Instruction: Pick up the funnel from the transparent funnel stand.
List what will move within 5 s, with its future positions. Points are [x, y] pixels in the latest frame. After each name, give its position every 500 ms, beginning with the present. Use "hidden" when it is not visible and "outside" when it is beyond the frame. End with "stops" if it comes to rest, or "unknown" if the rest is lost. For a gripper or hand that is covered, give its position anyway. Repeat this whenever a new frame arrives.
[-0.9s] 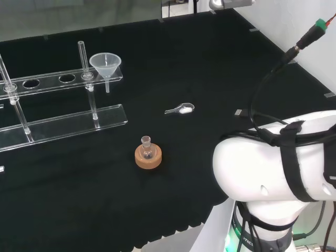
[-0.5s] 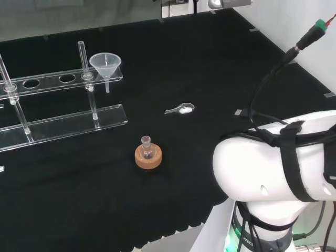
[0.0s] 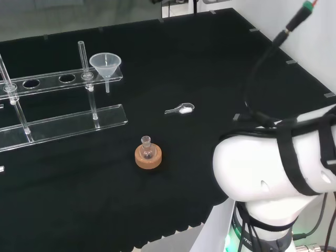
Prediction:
robot's hand: outside outside outside outside [122, 7] [101, 17] [88, 22] [89, 32] [84, 39] [79, 46] [94, 54]

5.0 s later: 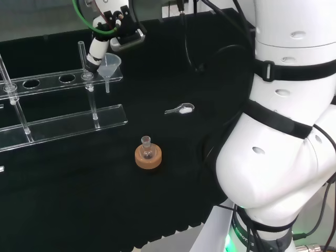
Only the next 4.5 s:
translucent plastic funnel: [106, 67] [106, 69] [106, 71] [106, 70] [106, 70] [106, 70] [106, 70] [109, 64] [117, 50] [125, 37]
robot's hand: [94, 54] [87, 51] [98, 67] [100, 61] [98, 62] [95, 62] [102, 65] [97, 65] [107, 62] [115, 38]

